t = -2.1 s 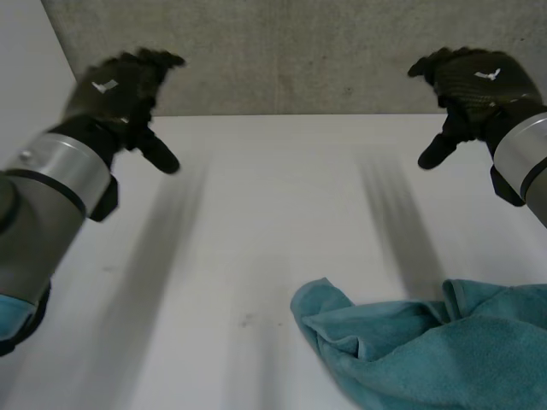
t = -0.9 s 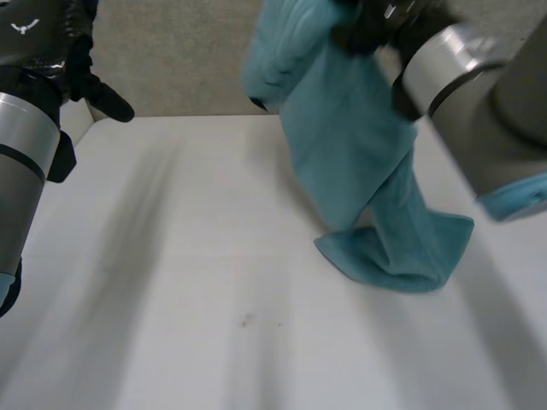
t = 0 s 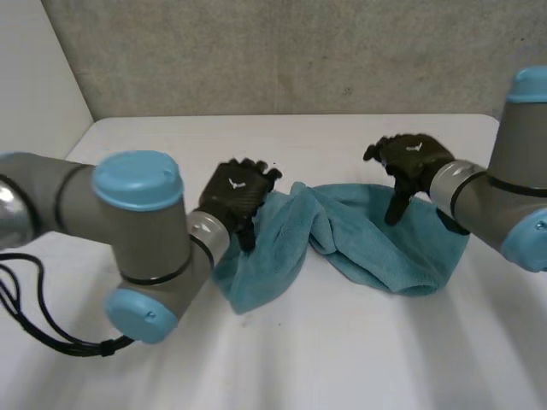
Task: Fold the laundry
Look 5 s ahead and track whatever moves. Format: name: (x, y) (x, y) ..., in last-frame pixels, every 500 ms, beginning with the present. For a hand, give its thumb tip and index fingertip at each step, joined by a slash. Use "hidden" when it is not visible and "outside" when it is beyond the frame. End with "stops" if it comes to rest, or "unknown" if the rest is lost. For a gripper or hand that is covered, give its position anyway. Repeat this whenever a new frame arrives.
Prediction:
teal towel: (333, 239) (342, 209) (265, 120) (306, 179) (324, 214) (337, 231) (347, 215) (355, 195) (363, 175) (359, 197) (344, 145)
left robot hand: (248, 248)/(280, 174) (255, 203)/(270, 162) (191, 196)/(203, 154) (205, 213)/(228, 149) (250, 214)/(276, 163) (259, 191)/(283, 140) (259, 165)/(282, 98) (270, 178)/(294, 105) (281, 190)/(306, 112) (298, 228)/(321, 178) (234, 136)/(245, 103)
right robot hand: (391, 221)/(366, 158) (389, 154)/(378, 132) (395, 178)/(379, 143) (378, 189)/(353, 149) (381, 138)/(350, 88) (407, 118)/(382, 71) (420, 94)/(399, 53) (421, 65)/(403, 26) (423, 36)/(406, 0) (428, 49)/(419, 7) (463, 72)/(452, 35)

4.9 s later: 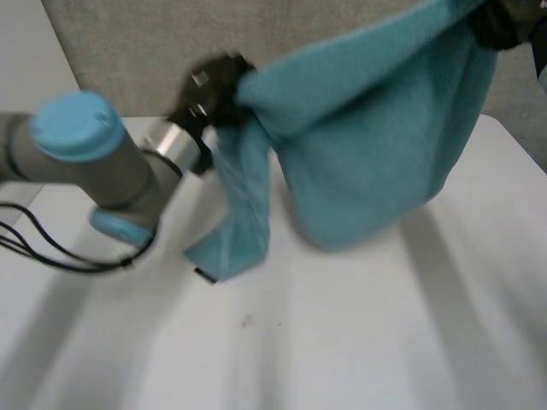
teal towel: (359, 132) (286, 196) (286, 227) (282, 229) (282, 229) (284, 228) (291, 218) (315, 228) (310, 101) (302, 164) (299, 213)
left robot hand: (244, 118)/(255, 85) (197, 208)/(205, 173) (181, 236)/(196, 172) (153, 279)/(165, 246) (157, 293)/(170, 268) (162, 290)/(174, 267) (156, 246)/(167, 222) (133, 187)/(149, 162) (104, 35)/(121, 30) (123, 153)/(135, 136) (136, 233)/(146, 206)
right robot hand: (480, 38)/(470, 0) (395, 208)/(379, 173) (414, 231)/(398, 198) (410, 235)/(394, 202) (410, 237)/(395, 203) (415, 237)/(402, 203) (431, 215)/(421, 184) (462, 194)/(438, 166) (507, 38)/(485, 32) (439, 186)/(416, 157) (402, 272)/(373, 230)

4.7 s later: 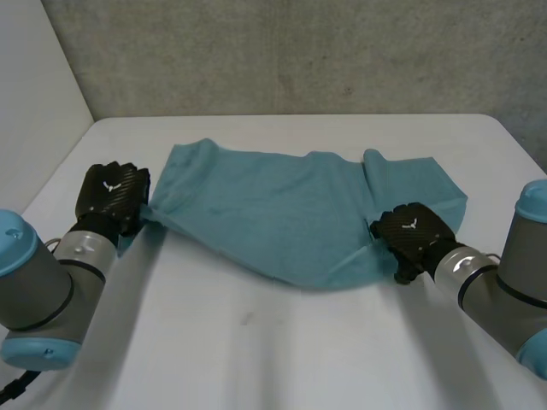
teal towel: (299, 212) (299, 215) (299, 217) (299, 220) (299, 220) (300, 221) (300, 221) (300, 221) (301, 221) (309, 223) (322, 237)
left robot hand: (135, 229)/(144, 203) (137, 235)/(148, 208) (139, 242)/(151, 214) (140, 247)/(153, 218) (140, 247)/(153, 218) (140, 247)/(153, 218) (141, 248)/(154, 220) (141, 249)/(155, 220) (140, 248)/(153, 219) (123, 263)/(138, 235) (112, 270)/(132, 239)
right robot hand: (400, 278)/(376, 235) (403, 268)/(372, 226) (405, 258)/(368, 217) (408, 249)/(365, 211) (408, 246)/(370, 212) (407, 234)/(381, 205) (403, 229)/(379, 195) (401, 244)/(374, 210) (406, 228)/(385, 201) (467, 228)/(458, 206) (545, 259)/(538, 234)

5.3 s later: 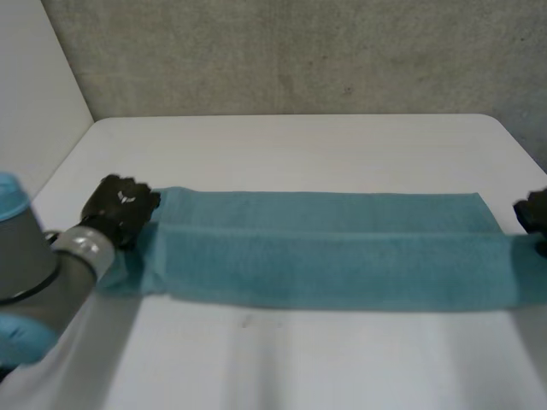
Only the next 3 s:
teal towel: (325, 252) (327, 222) (327, 230) (327, 230) (327, 229) (349, 236) (380, 247)
left robot hand: (132, 242)/(154, 209) (169, 185)/(185, 161) (174, 184)/(198, 135) (157, 208)/(184, 134) (153, 260)/(169, 177) (151, 265)/(167, 182) (150, 263)/(166, 180)
right robot hand: (541, 250)/(525, 226) (489, 196)/(477, 167) (488, 199)/(477, 141) (500, 209)/(491, 150) (509, 259)/(499, 226) (510, 255)/(508, 237) outside

